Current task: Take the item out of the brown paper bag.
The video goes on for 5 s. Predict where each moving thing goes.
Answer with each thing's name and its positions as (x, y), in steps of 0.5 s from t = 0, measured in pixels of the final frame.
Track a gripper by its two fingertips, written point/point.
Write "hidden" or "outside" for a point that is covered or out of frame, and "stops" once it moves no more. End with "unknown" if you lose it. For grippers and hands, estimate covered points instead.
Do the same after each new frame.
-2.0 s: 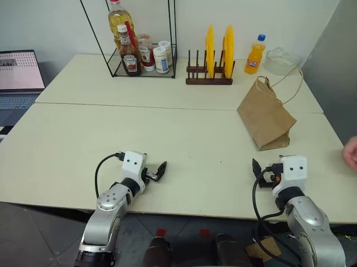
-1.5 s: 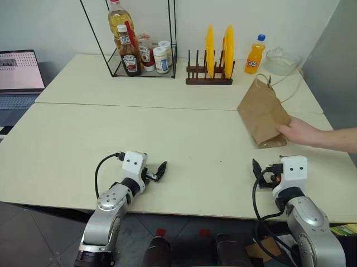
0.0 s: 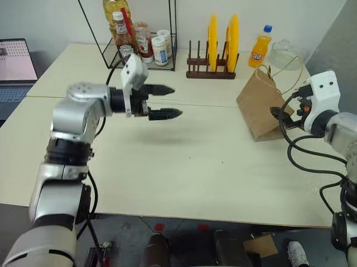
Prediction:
brown paper bag: (264, 105) (260, 103) (258, 103) (252, 102) (215, 109) (178, 116) (183, 116) (182, 118) (181, 120) (182, 119) (183, 117)
left gripper: (183, 112)/(175, 91) (191, 109)/(186, 87) (191, 111)/(186, 89) (191, 114)/(186, 91) (170, 127)/(158, 108) (149, 139)/(129, 125) (138, 118)/(119, 104) (157, 100)/(142, 82) (170, 99)/(161, 78) (168, 118)/(165, 95) (165, 137)/(168, 113)
right gripper: (270, 107)/(294, 96) (263, 103)/(286, 95) (262, 102)/(279, 95) (263, 100)/(267, 98) (226, 104)/(229, 102) (189, 108)/(191, 106) (209, 111)/(218, 87) (212, 126)/(228, 107) (218, 133)/(239, 116) (222, 128)/(242, 112) (226, 123)/(246, 107)

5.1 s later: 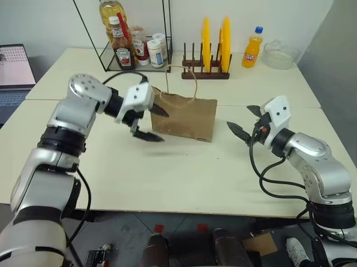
brown paper bag: (183, 117) (180, 117) (180, 117) (181, 122) (171, 136) (170, 151) stops
left gripper: (165, 141)/(169, 116) (162, 102)/(159, 81) (162, 80)/(151, 62) (170, 105)/(164, 82) (156, 138)/(163, 114) (146, 147)/(160, 122) (137, 170)/(154, 147) (140, 177)/(157, 154) (144, 184)/(160, 161) (153, 189)/(169, 165) (168, 168)/(172, 164)
right gripper: (226, 122)/(247, 106) (224, 124)/(244, 108) (219, 127)/(239, 110) (219, 127)/(238, 110) (219, 126)/(239, 110) (216, 132)/(233, 113) (216, 138)/(232, 119) (216, 140)/(232, 121) (215, 141)/(232, 123) (216, 141)/(233, 123) (221, 156)/(235, 135)

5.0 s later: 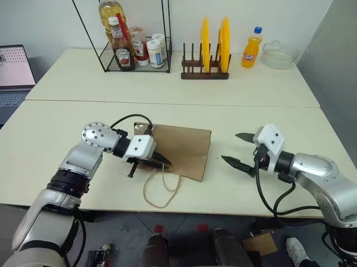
brown paper bag: (172, 151) (175, 145) (179, 139) (181, 135) (183, 130) (186, 127) (190, 126) (188, 126) (188, 126) (188, 126) (191, 125)
left gripper: (168, 168)/(172, 164) (180, 152)/(182, 150) (188, 142)/(189, 140) (191, 130)/(192, 128) (191, 109)/(192, 106) (194, 81)/(194, 79) (193, 70)/(193, 68) (193, 75)/(193, 73) (193, 76)/(193, 74) (194, 77)/(194, 75) (195, 81)/(195, 79)
right gripper: (221, 156)/(235, 135) (207, 167)/(217, 159) (191, 170)/(199, 181) (182, 169)/(188, 182) (183, 172)/(185, 178) (185, 174)/(186, 176) (198, 171)/(198, 179) (212, 154)/(209, 177) (180, 137)/(183, 134) (166, 127)/(169, 124) (181, 132)/(189, 119)

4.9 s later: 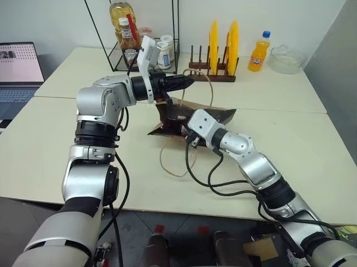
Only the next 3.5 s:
cola bottle with red cap: (189, 131) (189, 133) (193, 134) (192, 131) (196, 106) (247, 71) (269, 129) (266, 140)
right gripper: (180, 129)/(187, 120) (186, 142)/(195, 120) (194, 143)/(200, 122) (194, 141)/(200, 122) (196, 121)/(207, 100) (239, 91)/(260, 71) (266, 139)/(277, 124) (264, 151)/(274, 135)

